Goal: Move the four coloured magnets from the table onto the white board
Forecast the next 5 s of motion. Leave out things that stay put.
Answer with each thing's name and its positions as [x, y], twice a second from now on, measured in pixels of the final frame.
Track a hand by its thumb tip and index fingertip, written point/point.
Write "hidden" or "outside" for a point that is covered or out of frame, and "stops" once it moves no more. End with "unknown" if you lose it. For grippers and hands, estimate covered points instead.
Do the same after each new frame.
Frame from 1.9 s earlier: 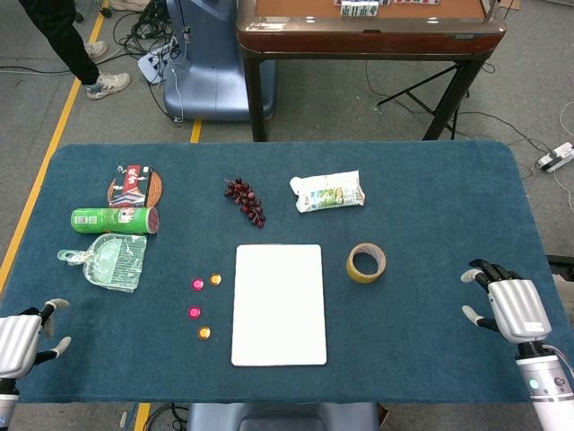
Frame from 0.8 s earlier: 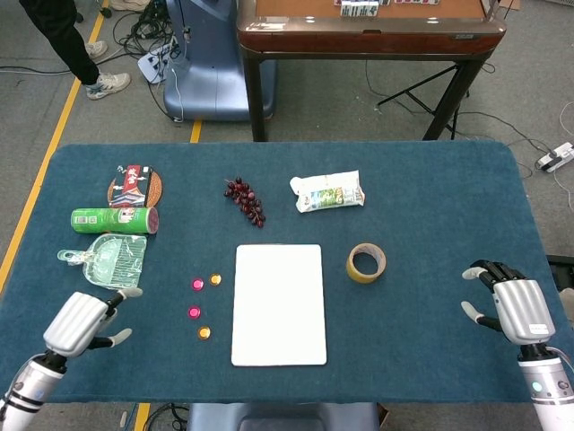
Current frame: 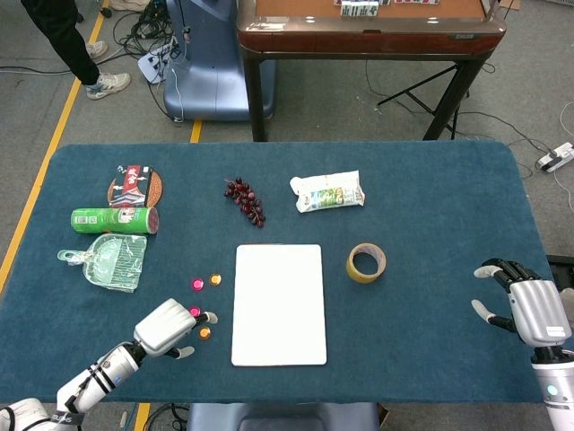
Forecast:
orange round magnet: [205, 332] [205, 332] [205, 332] [205, 332] [205, 332] [205, 332] [205, 332] [205, 332] [207, 332] [215, 324] [238, 313]
left robot hand: [193, 349]/[215, 321] [195, 350]/[215, 324] [197, 351]/[214, 326] [196, 347]/[213, 322] [200, 341]/[213, 323] [201, 342]/[212, 326] [201, 341]/[212, 327] [201, 339]/[211, 327] [203, 338]/[213, 326] [212, 331]/[221, 318] [234, 321]/[246, 305]

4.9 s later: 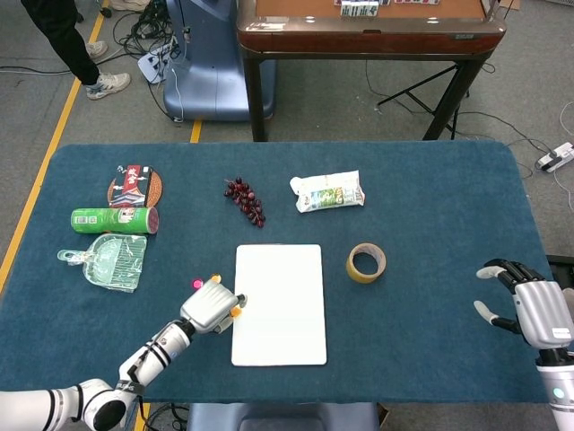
orange round magnet: [235, 311] [250, 321] stops
left robot hand: [232, 319]/[241, 306] [239, 332]/[264, 303] [224, 315]/[241, 290] [211, 300]/[221, 277] [207, 290]/[213, 270] [208, 288]/[213, 269] [209, 287]/[213, 269] [210, 287]/[213, 270] stops

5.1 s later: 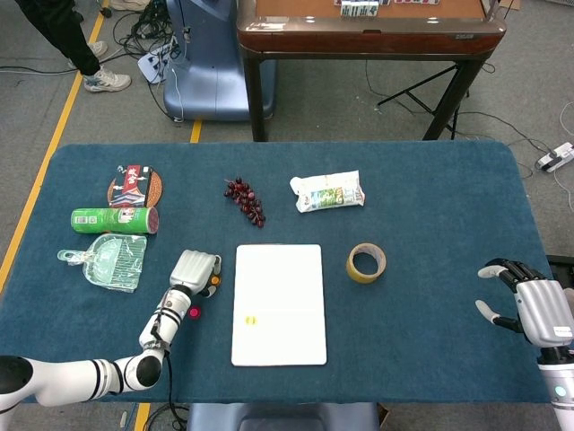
orange round magnet: [215, 280] [216, 281] [223, 285] [237, 298] [247, 303] stops
left robot hand: [214, 287]/[216, 273] [215, 288]/[218, 274] [222, 293]/[225, 278] [235, 305]/[239, 291] [245, 310]/[250, 295] [244, 309]/[257, 284] [230, 312]/[239, 290] [212, 304]/[219, 283] [205, 297]/[210, 277] [198, 294]/[203, 275] [196, 293]/[200, 276]
right robot hand: [476, 302]/[478, 274] [476, 302]/[478, 274] [476, 302]/[478, 274] [478, 302]/[480, 274] [488, 300]/[491, 271] [486, 300]/[490, 271] [483, 302]/[486, 273] stops

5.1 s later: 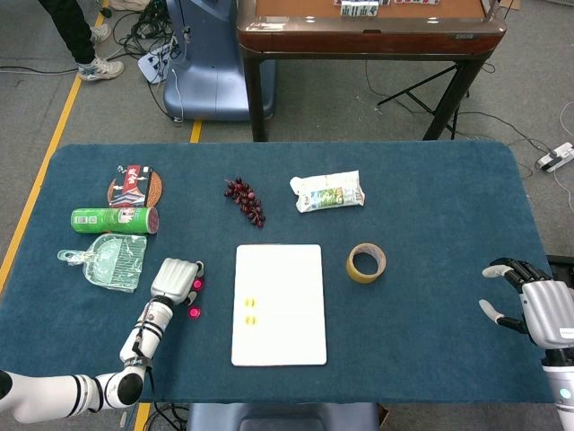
pink round magnet: [197, 285] [197, 286] [199, 288] [208, 286] [229, 288] [249, 289] [262, 288] [267, 289] stops
left robot hand: [196, 293]/[199, 276] [196, 293]/[199, 278] [198, 295]/[201, 280] [207, 293]/[209, 279] [226, 296]/[230, 281] [247, 296]/[252, 281] [259, 295]/[264, 279] [258, 300]/[270, 271] [237, 308]/[248, 280] [218, 318]/[230, 292] [207, 326]/[219, 301]
right robot hand: [480, 301]/[483, 273] [480, 301]/[483, 273] [480, 301]/[483, 273] [482, 301]/[484, 273] [484, 301]/[487, 273] [498, 299]/[503, 271] [514, 296]/[522, 267] [512, 297]/[521, 268] [502, 300]/[508, 272] [495, 303]/[500, 274] [493, 303]/[496, 275]

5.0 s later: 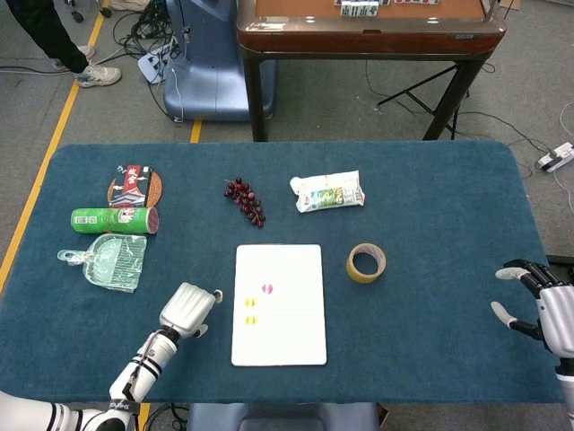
pink round magnet: hidden hidden [194, 312] [194, 312] [194, 312] [195, 313] [195, 313] [195, 313] [198, 313] [214, 300] [239, 299]
left robot hand: [206, 327]/[218, 302] [199, 329]/[210, 305] [195, 327]/[204, 306] [193, 323]/[200, 305] [191, 321]/[198, 305] [189, 321]/[196, 305] [191, 321]/[197, 305] [192, 321]/[197, 306] [194, 320]/[199, 305] [211, 307]/[216, 292] [236, 306]/[242, 291]
right robot hand: [492, 304]/[496, 275] [491, 303]/[495, 275] [490, 303]/[493, 275] [490, 303]/[493, 275] [490, 303]/[493, 275] [490, 303]/[493, 275] [490, 303]/[493, 275] [491, 303]/[494, 274] [491, 303]/[494, 274] [493, 302]/[497, 273] [504, 302]/[510, 273]

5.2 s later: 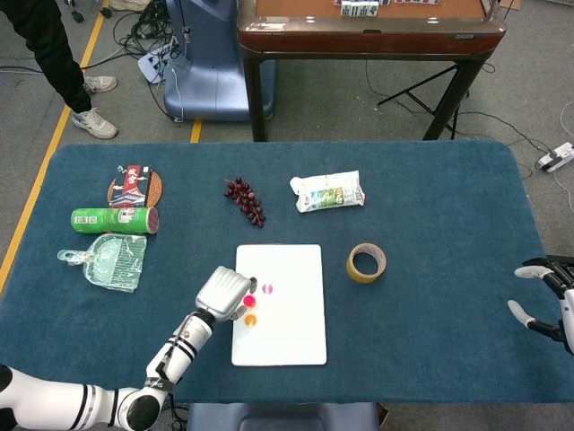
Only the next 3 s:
pink round magnet: [249, 301] [267, 306] [275, 308] stops
left robot hand: [246, 307]/[252, 293] [263, 312]/[271, 297] [270, 314]/[280, 297] [265, 314]/[280, 290] [243, 312]/[259, 282] [172, 312]/[187, 277] [99, 315]/[105, 276]
right robot hand: [509, 302]/[516, 273] [531, 302]/[540, 272] [536, 302]/[546, 272] [534, 301]/[544, 271] [523, 302]/[531, 272] [500, 304]/[503, 276] [480, 305]/[481, 277]

